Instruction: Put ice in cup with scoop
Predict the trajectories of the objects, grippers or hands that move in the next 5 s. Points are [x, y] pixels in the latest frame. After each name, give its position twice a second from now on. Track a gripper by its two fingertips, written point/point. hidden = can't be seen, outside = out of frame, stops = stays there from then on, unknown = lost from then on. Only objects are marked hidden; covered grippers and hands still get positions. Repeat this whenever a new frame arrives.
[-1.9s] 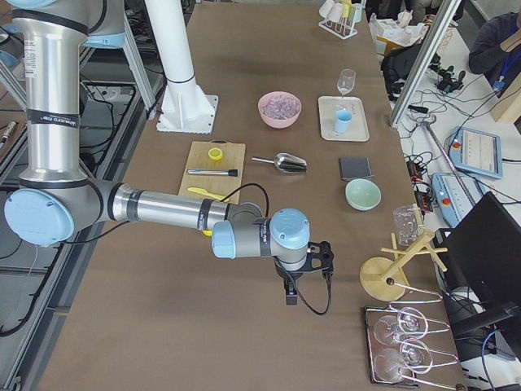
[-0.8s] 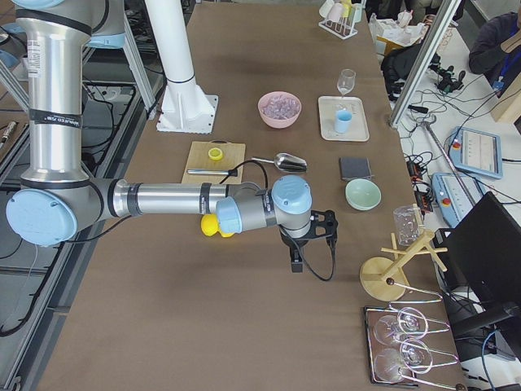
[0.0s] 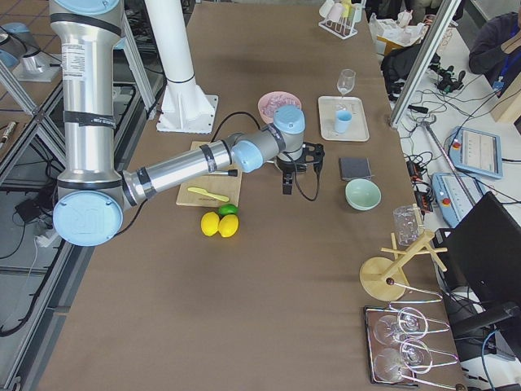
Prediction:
metal scoop: [284, 163] [284, 163] [284, 163] [284, 163] [284, 163] [284, 163] [284, 163] [284, 163] [284, 163] [289, 153] [294, 143]
robot's left gripper: outside [293, 7]/[287, 10] [292, 25]/[282, 26] [294, 39]/[280, 41] [294, 47]/[279, 48] [290, 59]/[275, 59] [290, 67]/[275, 68] [295, 74]/[278, 76] [292, 83]/[276, 84] [289, 94]/[272, 95] [288, 94]/[272, 94]
robot's right gripper: [290, 170]/[288, 192] [282, 150]/[279, 168] [274, 152]/[270, 168] [266, 154]/[263, 170] [264, 155]/[262, 168] [261, 153]/[260, 166] [259, 155]/[258, 167] [259, 158]/[258, 166] [259, 162]/[259, 165] [254, 154]/[255, 158] [265, 151]/[267, 154]

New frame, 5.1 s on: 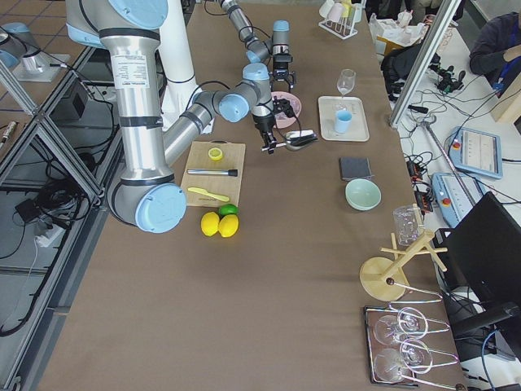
metal scoop: [296, 141] [292, 132] [284, 119] [277, 110] stops
robot's right gripper: [269, 150]/[271, 153] [274, 145]/[278, 147] [269, 140]/[274, 141] [268, 123]/[273, 124] [261, 120]/[266, 121] [264, 113]/[269, 114] [269, 110]/[274, 112] [267, 110]/[272, 111] stops

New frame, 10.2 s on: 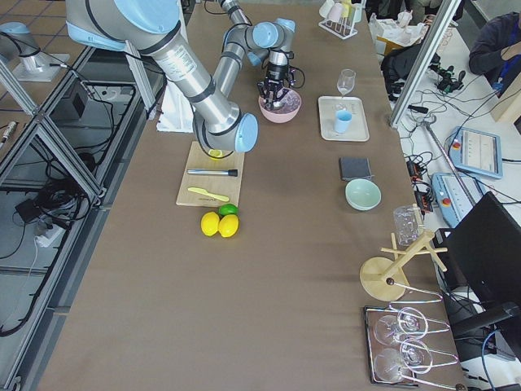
metal scoop: [277, 103] [278, 102] [278, 101] [279, 101] [279, 100] [278, 101] [280, 100] [281, 98] [286, 99] [301, 106] [316, 113]
robot's left gripper: [289, 92]/[273, 92] [289, 92]/[273, 92] [289, 92]/[273, 92] [289, 92]/[273, 92] [289, 92]/[273, 92] [289, 92]/[273, 92] [289, 91]/[273, 91] [289, 91]/[273, 91] [290, 89]/[274, 89] [292, 85]/[276, 85] [286, 68]/[270, 67]
robot's right gripper: [266, 109]/[270, 110] [267, 109]/[272, 110] [269, 111]/[273, 112] [268, 113]/[272, 114] [269, 115]/[273, 116] [269, 117]/[273, 117] [264, 109]/[269, 109] [265, 105]/[269, 105] [276, 108]/[281, 109] [292, 121]/[296, 123] [299, 131]/[303, 134]

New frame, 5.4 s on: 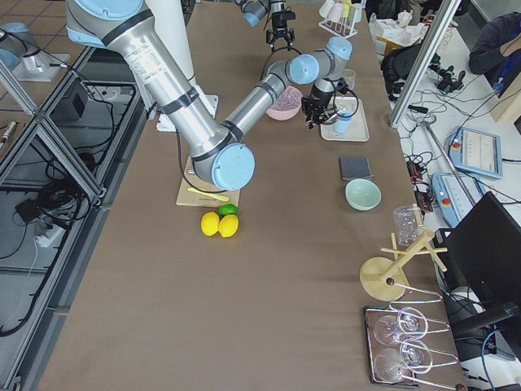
metal scoop: [327, 118] [330, 116] [333, 113] [330, 113] [327, 113] [319, 117] [306, 127] [294, 136] [293, 151] [295, 167] [292, 167]
robot's left gripper: [288, 53]/[273, 54] [292, 34]/[280, 38] [292, 23]/[282, 29] [290, 18]/[284, 25] [286, 10]/[285, 17] outside/[286, 4] outside stops
robot's right gripper: [306, 125]/[309, 128] [317, 118]/[321, 121] [313, 114]/[317, 118] [311, 112]/[314, 115] [309, 112]/[313, 115] [308, 113]/[311, 116] [300, 114]/[304, 117] [271, 136]/[274, 139] [267, 142]/[268, 146] [267, 163]/[266, 167] [263, 157]/[262, 161]

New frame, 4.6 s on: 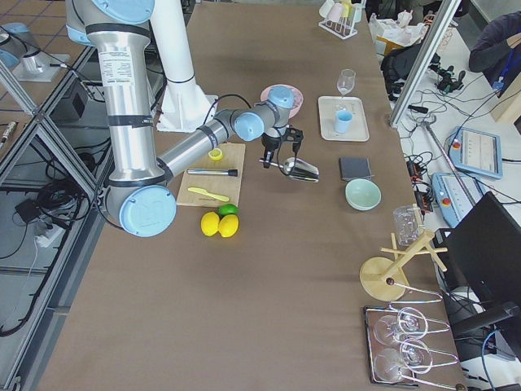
robot's right gripper: [267, 163]/[266, 167] [262, 157]/[262, 161] [259, 161]/[258, 164] [261, 164]/[261, 167] [262, 165]/[262, 169] [262, 160]/[262, 171] [265, 154]/[265, 169] [270, 167]/[270, 184] [272, 215]/[272, 236] [270, 261]/[269, 288] [267, 270]/[265, 300]

